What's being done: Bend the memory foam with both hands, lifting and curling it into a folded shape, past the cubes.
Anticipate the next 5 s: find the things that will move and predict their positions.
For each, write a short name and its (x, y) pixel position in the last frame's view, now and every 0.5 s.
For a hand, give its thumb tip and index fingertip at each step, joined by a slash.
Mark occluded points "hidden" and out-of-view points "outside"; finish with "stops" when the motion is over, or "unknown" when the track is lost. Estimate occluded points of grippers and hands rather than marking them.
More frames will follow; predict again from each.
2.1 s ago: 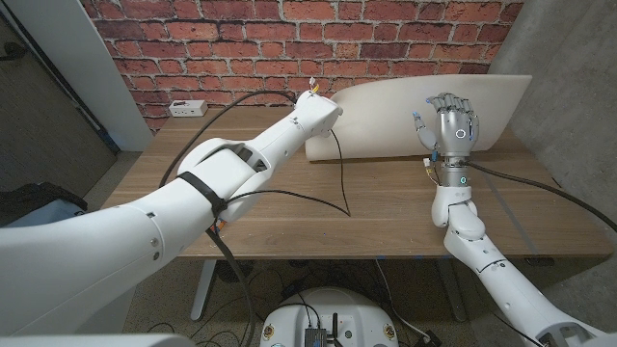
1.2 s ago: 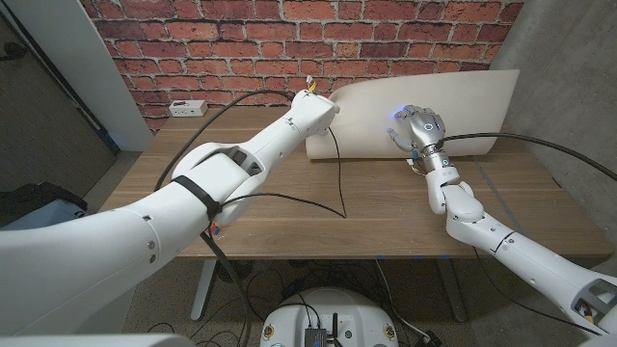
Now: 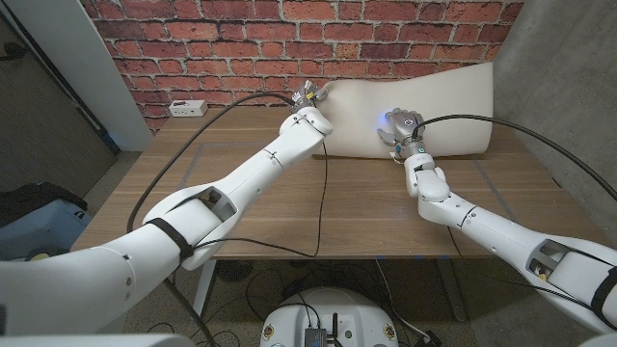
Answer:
cream memory foam sheet: (408, 115) (406, 115) (405, 117) (404, 118) (404, 119) (404, 120) (405, 120) (407, 121) (408, 122) (406, 125) (403, 130)
left robot hand: (330, 86)/(310, 82) (334, 80)/(316, 71) (343, 78)/(337, 64) (350, 95)/(350, 83) (351, 119)/(351, 104) (344, 143)/(348, 127) (339, 153)/(348, 137) (347, 154)/(347, 138) (350, 157)/(346, 139) (348, 158)/(347, 137) (344, 156)/(344, 137)
right robot hand: (379, 130)/(387, 116) (378, 130)/(387, 116) (378, 131)/(387, 117) (378, 130)/(387, 118) (378, 130)/(387, 118) (379, 130)/(388, 118) (379, 131)/(389, 118) (379, 132)/(389, 118) (380, 133)/(389, 119) (385, 132)/(393, 120) (398, 130)/(408, 121)

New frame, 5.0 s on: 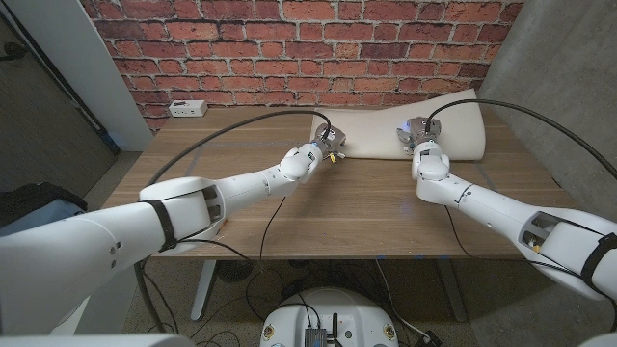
cream memory foam sheet: (403, 130) (400, 136) (399, 139) (400, 140) (401, 139) (402, 139) (403, 137) (402, 135) (399, 133) (396, 124) (387, 115)
right robot hand: (398, 130)/(408, 121) (411, 132)/(423, 126) (423, 136)/(436, 130) (436, 141)/(451, 135) (451, 148)/(468, 142) (462, 149)/(491, 146) (467, 147)/(501, 149) (467, 145)/(497, 141) (464, 144)/(491, 126) (456, 134)/(480, 105) (439, 120)/(457, 82)

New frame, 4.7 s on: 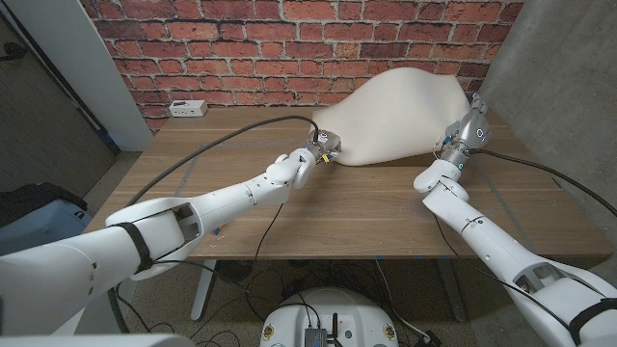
cream memory foam sheet: (394, 119) (382, 113) (382, 113) (388, 115) (389, 116) (382, 119) (377, 118) (373, 116) (368, 114) (364, 113) (361, 113)
left robot hand: (339, 153)/(340, 140) (339, 153)/(339, 141) (339, 154)/(338, 142) (339, 157)/(338, 142) (351, 164)/(341, 147) (353, 152)/(354, 144) (353, 139)/(358, 130) (353, 128)/(359, 114) (354, 117)/(360, 98) (346, 118)/(351, 101) (338, 119)/(342, 104)
right robot hand: (451, 128)/(475, 94) (431, 114)/(445, 74) (428, 110)/(443, 69) (442, 110)/(462, 69) (446, 110)/(466, 70) (443, 110)/(462, 70) (440, 108)/(457, 67) (438, 106)/(452, 63) (435, 104)/(447, 59) (425, 97)/(435, 54) (416, 90)/(422, 49)

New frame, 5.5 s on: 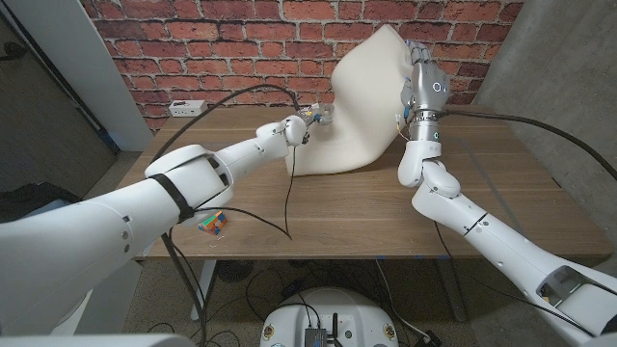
cream memory foam sheet: (357, 113) (349, 115) (341, 119) (336, 125) (332, 128) (329, 131) (323, 132) (316, 133) stops
left robot hand: (331, 120)/(333, 107) (327, 124)/(329, 114) (325, 128)/(326, 120) (327, 129)/(327, 120) (326, 129)/(327, 120) (321, 130)/(325, 121) (314, 130)/(319, 121) (306, 131)/(312, 121) (304, 129)/(308, 119) (305, 127)/(307, 116) (303, 126)/(304, 112)
right robot hand: (406, 83)/(410, 43) (392, 82)/(393, 43) (378, 84)/(376, 46) (361, 93)/(362, 60) (346, 102)/(349, 72) (331, 114)/(338, 88) (325, 120)/(332, 96) (321, 123)/(328, 101) (316, 123)/(324, 102) (312, 118)/(321, 99) (310, 117)/(321, 99)

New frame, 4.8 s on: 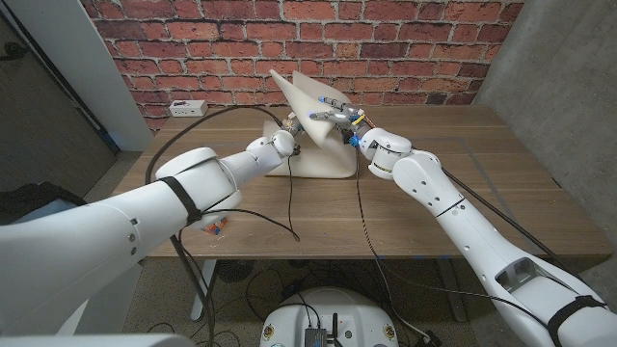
cream memory foam sheet: (313, 133) (315, 135) (319, 137) (321, 140) (321, 141) (319, 142) (316, 145) stops
left robot hand: (305, 127)/(307, 114) (300, 125)/(300, 110) (293, 121)/(291, 106) (285, 118)/(283, 103) (278, 114)/(277, 97) (275, 112)/(276, 94) (273, 113)/(278, 94) (264, 115)/(274, 95) (283, 83)/(285, 72) (293, 95)/(294, 90) (292, 110)/(287, 103)
right robot hand: (310, 116)/(320, 98) (310, 118)/(321, 100) (310, 123)/(320, 105) (306, 130)/(315, 111) (301, 139)/(310, 120) (298, 148)/(306, 130) (294, 157)/(302, 139) (293, 159)/(299, 141) stops

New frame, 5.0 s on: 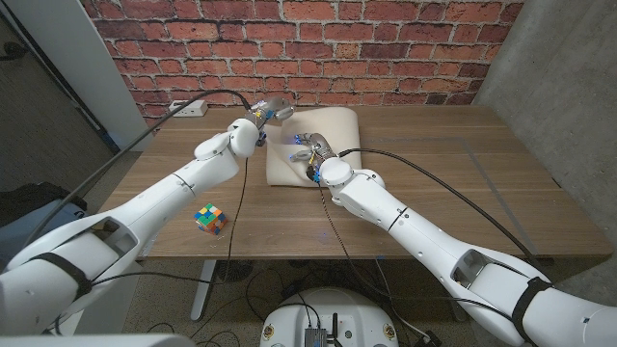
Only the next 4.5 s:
left robot hand: (292, 110)/(287, 103) (297, 120)/(289, 113) (299, 129)/(292, 123) (301, 134)/(294, 127) stops
right robot hand: (290, 157)/(296, 138) (289, 157)/(295, 137) (289, 157)/(296, 137) (287, 154)/(299, 137) (294, 147)/(303, 124) (308, 137)/(309, 103) (315, 123)/(312, 95) (313, 108)/(315, 94) (310, 107)/(317, 98) (310, 116)/(317, 103)

